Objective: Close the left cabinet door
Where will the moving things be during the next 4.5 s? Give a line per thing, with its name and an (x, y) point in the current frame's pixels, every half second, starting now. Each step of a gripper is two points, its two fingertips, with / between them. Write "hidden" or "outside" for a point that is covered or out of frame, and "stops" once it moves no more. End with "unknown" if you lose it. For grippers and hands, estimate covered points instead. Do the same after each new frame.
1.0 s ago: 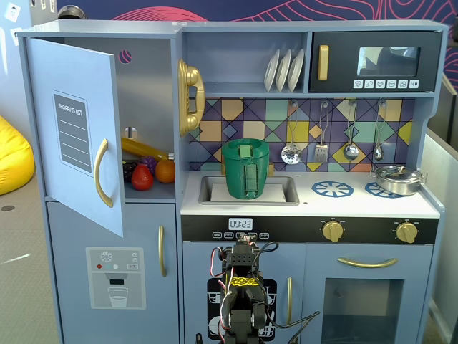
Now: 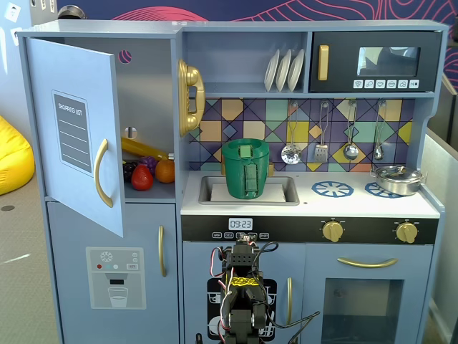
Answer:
blue cabinet door with shopping list: (76, 131) (76, 131) (76, 131) (85, 127) (95, 123) (104, 118) stops
gripper: (252, 318)/(251, 318) (226, 317)/(225, 317) (122, 288)/(122, 289) (71, 238)/(70, 238) (97, 207)/(97, 207) (149, 178)/(148, 178) (169, 212)/(168, 212) (246, 280)/(241, 280) (253, 317)/(248, 316) (253, 318)/(248, 317)

